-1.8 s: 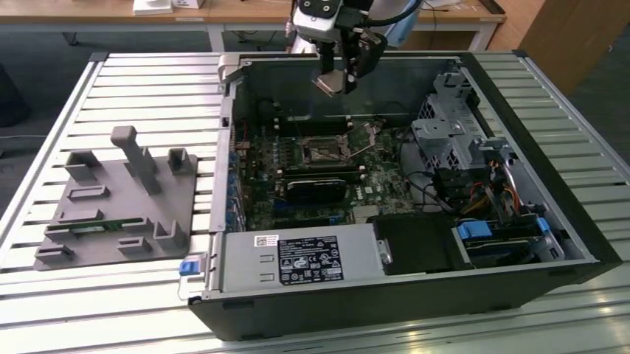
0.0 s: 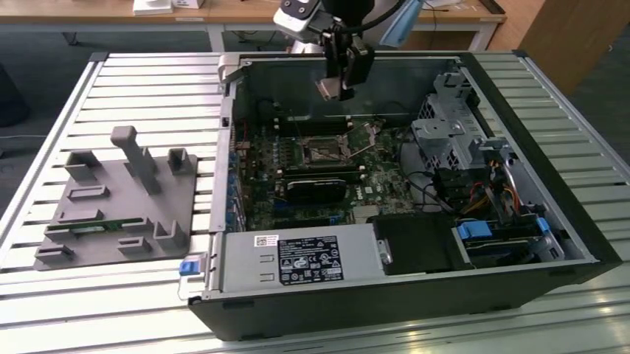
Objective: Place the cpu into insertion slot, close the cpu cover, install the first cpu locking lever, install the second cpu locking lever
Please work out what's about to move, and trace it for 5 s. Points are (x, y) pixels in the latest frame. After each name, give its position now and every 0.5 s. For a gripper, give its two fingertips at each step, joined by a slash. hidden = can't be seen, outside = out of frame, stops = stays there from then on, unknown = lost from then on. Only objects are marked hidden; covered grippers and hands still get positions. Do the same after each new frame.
silver CPU chip: (331, 88) (331, 90) (330, 94) (330, 97) (329, 101) (329, 104) (328, 108) (328, 111) (328, 114) stops
gripper: (344, 104)/(333, 86) (342, 107)/(333, 89) (340, 110)/(332, 91) (339, 114)/(331, 95) (337, 118)/(330, 100) (337, 122)/(329, 103) (336, 126)/(329, 107) (335, 129)/(330, 110) (335, 130)/(330, 112) stops

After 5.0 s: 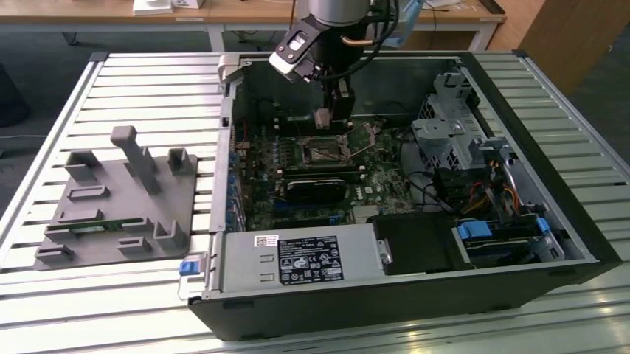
silver CPU chip: (327, 118) (326, 120) (326, 122) (325, 123) (325, 125) (325, 127) (325, 129) (325, 131) (324, 134) stops
gripper: (334, 134)/(329, 116) (334, 136)/(329, 118) (334, 137)/(329, 119) (333, 139)/(329, 121) (333, 140)/(328, 122) (332, 143)/(328, 125) (332, 144)/(328, 127) (332, 147)/(327, 129) (332, 150)/(327, 132) stops

